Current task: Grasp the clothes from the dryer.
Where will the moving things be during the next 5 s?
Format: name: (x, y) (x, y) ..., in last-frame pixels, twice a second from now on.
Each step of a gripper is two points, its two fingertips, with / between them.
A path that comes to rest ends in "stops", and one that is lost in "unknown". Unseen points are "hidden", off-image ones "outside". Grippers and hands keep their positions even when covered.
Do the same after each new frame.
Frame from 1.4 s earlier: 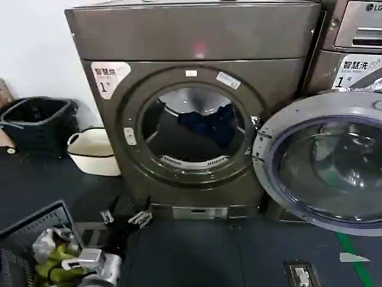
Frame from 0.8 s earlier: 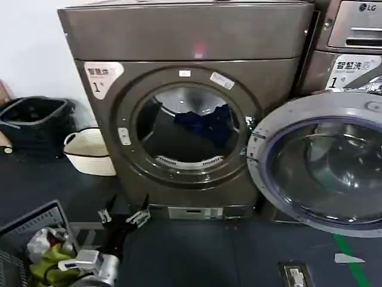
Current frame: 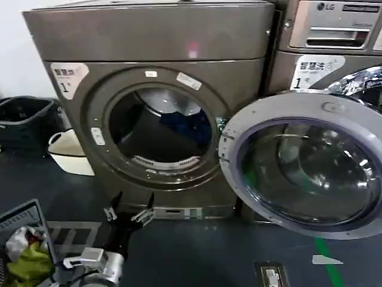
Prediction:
dark blue garment: (188, 127) (187, 130) (187, 133) (185, 139) (181, 143) (177, 153) hidden hidden hidden hidden hidden
black robot gripper: (122, 191)/(153, 192) (122, 188)/(154, 189) (121, 184)/(154, 186) (119, 182)/(152, 184) (118, 182)/(150, 185) (119, 182)/(153, 184) (119, 182)/(152, 184) (118, 182)/(151, 184) (120, 176)/(149, 179) (141, 157)/(162, 160) (156, 150)/(175, 153)

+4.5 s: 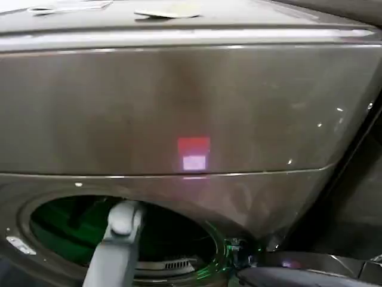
black robot gripper: (141, 157)/(162, 160) (156, 150)/(175, 153) (162, 151)/(179, 154) (167, 151)/(183, 155) (171, 152)/(185, 155) (170, 152)/(180, 155) (168, 152)/(174, 154) (166, 153)/(169, 155) (161, 158)/(164, 159) (156, 163)/(159, 163) (152, 166)/(155, 167)

